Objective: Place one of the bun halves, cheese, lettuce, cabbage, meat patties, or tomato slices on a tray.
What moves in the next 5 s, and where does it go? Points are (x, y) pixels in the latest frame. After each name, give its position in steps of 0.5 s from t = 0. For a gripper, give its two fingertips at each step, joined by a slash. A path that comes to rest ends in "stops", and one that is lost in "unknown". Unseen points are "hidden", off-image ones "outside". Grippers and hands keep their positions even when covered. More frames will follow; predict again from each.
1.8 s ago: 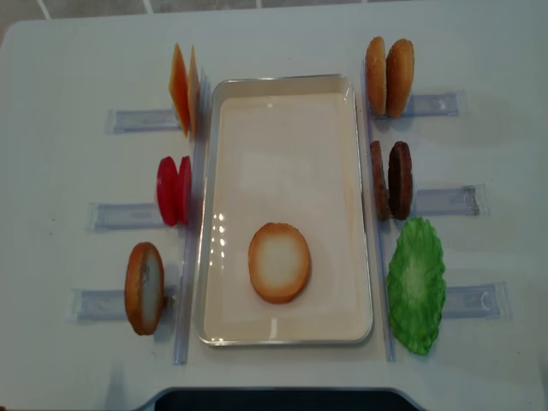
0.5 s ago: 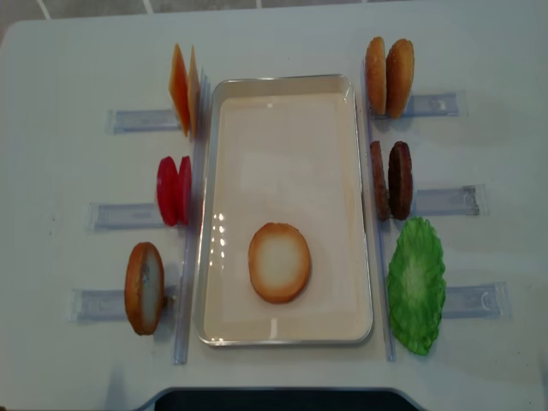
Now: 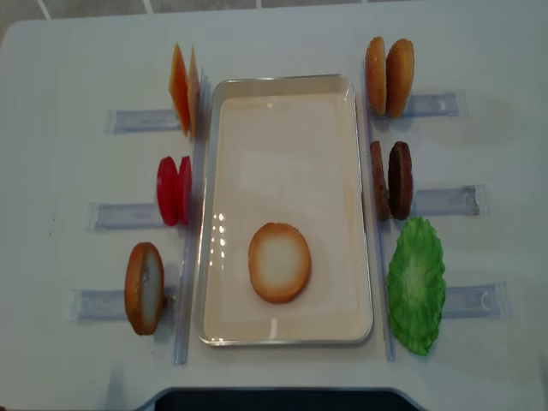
black robot gripper: outside outside outside outside (481, 242)/(515, 249) (428, 263)/(457, 276) (397, 248)/(423, 265) (391, 248)/(421, 267) (393, 250)/(426, 269) (399, 253)/(426, 267) (408, 251)/(425, 258)

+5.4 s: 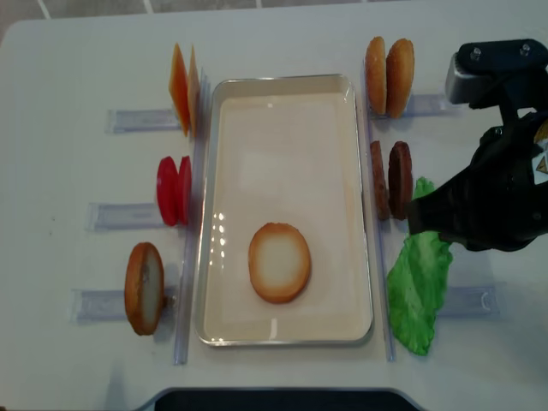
green lettuce leaf: (430, 247) (322, 249) (267, 275) (240, 265) (239, 247) (246, 244) (260, 252) (272, 260) (277, 263) stops
black robot gripper: (418, 229)/(430, 235) (333, 234)/(340, 242) (269, 258)/(275, 266) (247, 247)/(253, 255) (244, 233)/(249, 241) (250, 229)/(256, 237) (269, 233)/(274, 241) (284, 241)/(298, 244) (305, 236)/(336, 233) (393, 196)/(428, 196) (499, 190)/(545, 186)

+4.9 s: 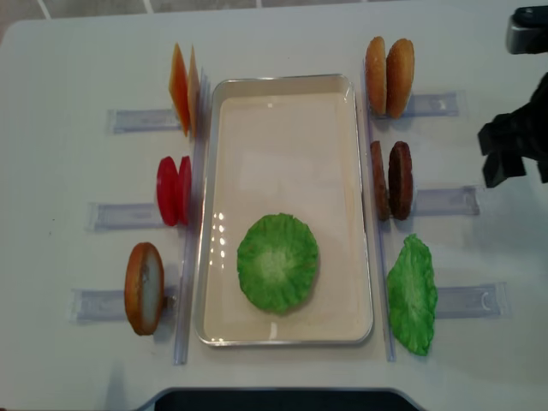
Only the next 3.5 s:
black robot gripper: (490, 186)/(544, 182) (529, 203)/(546, 200) outside outside outside outside outside outside

